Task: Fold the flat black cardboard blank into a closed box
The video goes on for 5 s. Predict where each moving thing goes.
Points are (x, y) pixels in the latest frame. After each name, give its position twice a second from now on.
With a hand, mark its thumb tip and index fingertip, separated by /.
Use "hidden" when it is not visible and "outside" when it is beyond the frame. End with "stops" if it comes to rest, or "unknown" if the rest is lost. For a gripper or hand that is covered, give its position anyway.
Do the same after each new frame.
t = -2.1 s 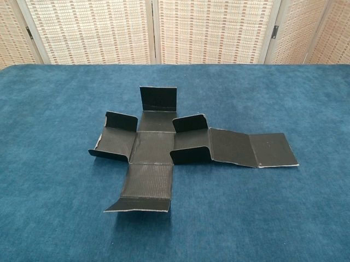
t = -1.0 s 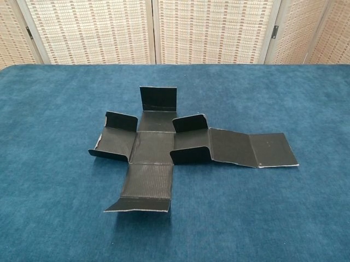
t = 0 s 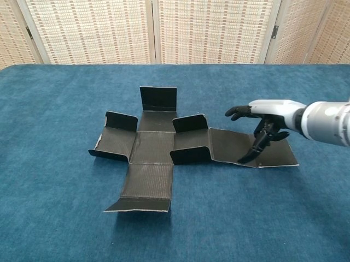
black cardboard box blank: (174, 150) (174, 150) (174, 150) (174, 150) (175, 146) (176, 141) (173, 139) (169, 137) (167, 135) (164, 134) (158, 135)
left robot hand: outside outside outside outside outside (12, 115)/(27, 67) (36, 123)/(51, 75) (77, 137)/(92, 89) (98, 140)/(113, 94) (110, 138)/(125, 89) (117, 143)/(131, 91)
right robot hand: (238, 162)/(226, 115) (233, 164)/(219, 120) (229, 167)/(215, 124) (226, 168)/(214, 125) (225, 163)/(216, 126) (224, 153)/(213, 115) (221, 145)/(207, 105) (218, 141)/(200, 99) (213, 139)/(194, 97) (205, 133)/(178, 93) (193, 120)/(152, 88)

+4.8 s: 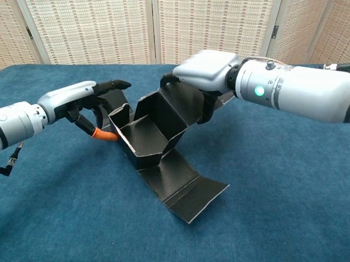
black cardboard box blank: (160, 135) (155, 135) (154, 135) (153, 129) (139, 128) (119, 105) (85, 54) (82, 41) (94, 56) (105, 76) (111, 93)
left robot hand: (116, 138)/(130, 85) (117, 150)/(133, 99) (125, 155)/(135, 111) (131, 151)/(139, 115) (119, 140)/(123, 108) (97, 112)/(100, 89) (60, 49)/(66, 40) (58, 32)/(63, 27) (71, 54)/(74, 42) (84, 76)/(87, 58) (93, 97)/(97, 71)
right robot hand: (199, 122)/(162, 87) (185, 116)/(138, 90) (182, 116)/(132, 97) (180, 114)/(130, 96) (189, 104)/(140, 66) (212, 79)/(173, 23) (239, 49)/(229, 4) (191, 9)/(175, 0) (146, 15)/(121, 0) (142, 54)/(110, 9) (144, 85)/(91, 21)

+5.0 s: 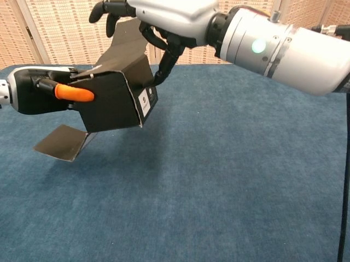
black cardboard box blank: (111, 93) (124, 116) (140, 135) (145, 138) (145, 139) (147, 139) (149, 141) (150, 142) (151, 141) (163, 132) (172, 127)
left robot hand: (93, 97)/(97, 71) (107, 134)/(112, 96) (121, 163)/(131, 115) (128, 164)/(137, 117) (127, 164)/(138, 115) (129, 164)/(137, 117) (131, 165)/(139, 118) (132, 165)/(138, 119) (131, 163)/(137, 120) (126, 157)/(135, 118) (109, 140)/(118, 96)
right robot hand: (144, 85)/(91, 21) (151, 122)/(111, 82) (170, 149)/(132, 117) (171, 155)/(138, 127) (170, 156)/(129, 133) (172, 157)/(144, 134) (175, 158)/(150, 138) (179, 164)/(153, 145) (181, 165)/(155, 146) (191, 157)/(157, 139) (204, 146)/(159, 104)

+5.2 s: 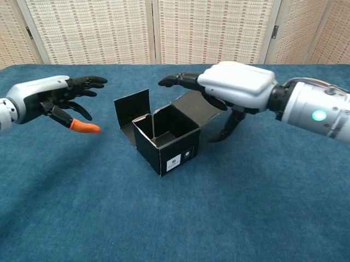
black cardboard box blank: (172, 128) (172, 128) (170, 127) (169, 120) (171, 116) (172, 117) (172, 118) (172, 117) (171, 115) (168, 106) (157, 81)
left robot hand: (100, 130)/(107, 81) (81, 119)/(86, 72) (75, 119)/(81, 73) (72, 120)/(78, 76) (72, 122)/(78, 77) (73, 122)/(79, 78) (72, 122)/(78, 78) (70, 119)/(75, 76) (69, 118)/(75, 75) (64, 109)/(69, 75) (65, 112)/(68, 97)
right robot hand: (209, 140)/(159, 83) (233, 175)/(204, 114) (213, 176)/(203, 129) (193, 152)/(197, 115) (197, 123)/(205, 96) (202, 122)/(208, 95) (195, 141)/(205, 106) (183, 145)/(200, 108) (181, 141)/(199, 105) (174, 129)/(195, 98) (168, 97)/(187, 81)

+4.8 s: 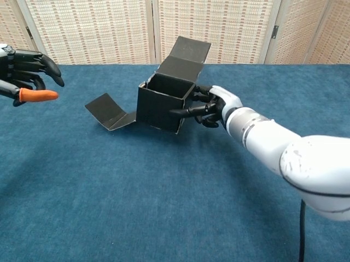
black cardboard box blank: (163, 93) (147, 60) (145, 64) (139, 85) (135, 97) (137, 106) (139, 111) (143, 109) (146, 110) (145, 118) (144, 126)
left robot hand: (57, 96)/(60, 75) (80, 137)/(84, 132) (84, 88)/(90, 82) (71, 56)/(81, 40) (86, 55)/(97, 36) (102, 75)/(114, 67) (109, 90)/(124, 86) (109, 102)/(129, 80) (114, 114)/(134, 96) (117, 132)/(136, 117) (118, 149)/(136, 132)
right robot hand: (170, 112)/(190, 88) (165, 69)/(181, 69) (170, 76)/(185, 76) (163, 97)/(181, 89) (155, 111)/(174, 94) (155, 123)/(170, 99) (155, 130)/(169, 103) (159, 128)/(172, 101) (160, 131)/(172, 101) (160, 142)/(170, 106) (159, 153)/(167, 113)

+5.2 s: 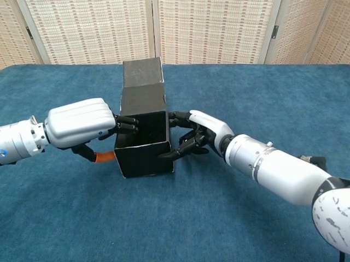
black cardboard box blank: (144, 128) (145, 130) (145, 131) (145, 131) (144, 129) (144, 121) (145, 114) (144, 124) (143, 130) (143, 130) (148, 127)
left robot hand: (118, 154)/(135, 135) (120, 156)/(137, 138) (119, 157)/(137, 139) (120, 158)/(138, 140) (117, 155)/(133, 134) (114, 141)/(131, 115) (104, 118)/(132, 92) (89, 98)/(108, 54) (86, 106)/(99, 60) (98, 140)/(111, 99) (119, 151)/(129, 111)
right robot hand: (159, 157)/(166, 115) (160, 161)/(168, 118) (160, 162)/(168, 118) (160, 162)/(168, 118) (159, 158)/(167, 116) (158, 148)/(168, 108) (157, 140)/(168, 103) (157, 163)/(167, 116) (166, 172)/(168, 120) (216, 90)/(217, 40) (235, 72)/(236, 26)

